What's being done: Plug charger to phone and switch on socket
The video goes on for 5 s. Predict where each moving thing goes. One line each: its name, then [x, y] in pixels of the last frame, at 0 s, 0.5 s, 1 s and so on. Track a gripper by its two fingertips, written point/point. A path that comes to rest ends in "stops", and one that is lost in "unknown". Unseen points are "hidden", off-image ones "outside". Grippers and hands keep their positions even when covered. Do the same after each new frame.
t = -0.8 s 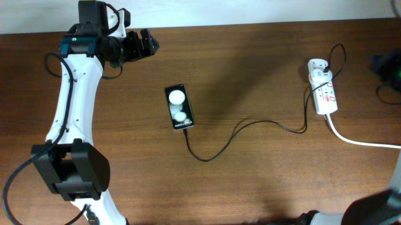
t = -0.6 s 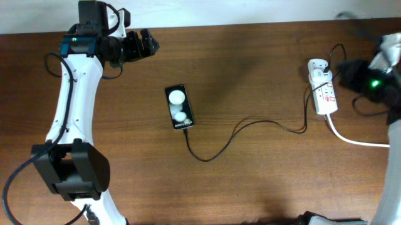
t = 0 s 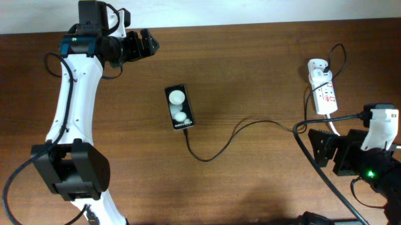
robot's left gripper: [133, 55]/[158, 45] [133, 55]/[158, 45] [133, 55]/[158, 45] [133, 55]/[158, 45] [133, 55]/[158, 45] [130, 58]/[155, 48] [112, 101]/[142, 96] [116, 139]/[146, 138] [116, 142]/[149, 148] [113, 140]/[147, 146] [113, 140]/[147, 146]
robot's right gripper: [310, 133]/[347, 132] [297, 118]/[337, 110] [284, 134]/[318, 130] [282, 137]/[315, 133] stops

